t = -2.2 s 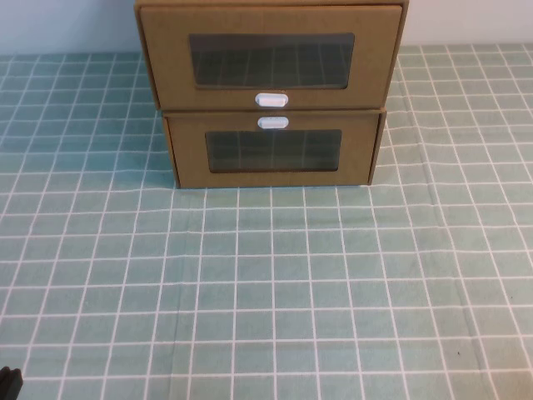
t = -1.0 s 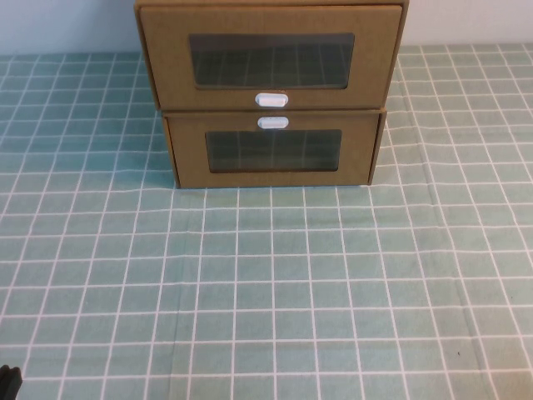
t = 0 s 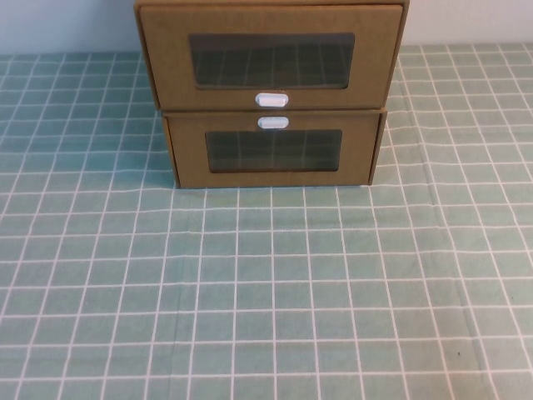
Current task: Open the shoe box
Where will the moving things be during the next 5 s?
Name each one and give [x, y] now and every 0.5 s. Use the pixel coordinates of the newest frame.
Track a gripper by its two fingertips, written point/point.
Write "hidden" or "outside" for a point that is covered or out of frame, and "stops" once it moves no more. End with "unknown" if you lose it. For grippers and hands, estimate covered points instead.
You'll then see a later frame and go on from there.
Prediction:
brown cardboard shoe box drawer: [272, 57] [272, 57] [272, 57] [272, 57] [273, 64] [277, 69] [279, 70] [278, 69] [278, 73] [276, 96] [276, 116]
left gripper: outside outside outside [93, 1]/[82, 6] [166, 0]/[159, 4] [219, 0]/[214, 3] [225, 0]/[220, 3] [224, 0]/[219, 3] [225, 0]/[220, 3] outside outside
right gripper: outside outside outside outside [381, 121]/[365, 171] [344, 115]/[333, 156] [291, 106]/[287, 133] [277, 105]/[276, 119] [278, 120]/[277, 130] [281, 182]/[280, 193] [292, 234]/[288, 253]

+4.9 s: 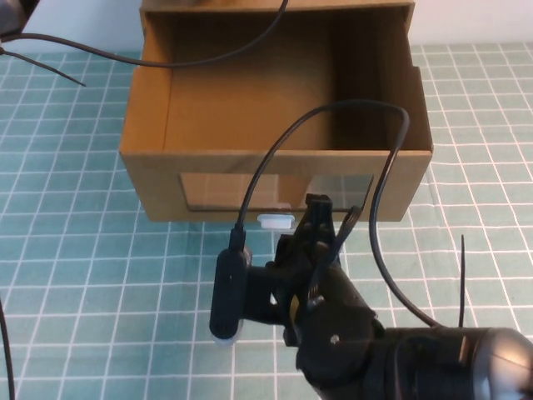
left gripper: outside outside outside outside outside [38, 346]/[49, 351] [11, 335]/[18, 338] [14, 347]/[22, 351] [27, 366]/[37, 371] stops
right gripper: [288, 237]/[286, 252] [308, 224]/[300, 256] [321, 217]/[308, 258] outside outside outside outside outside outside outside outside

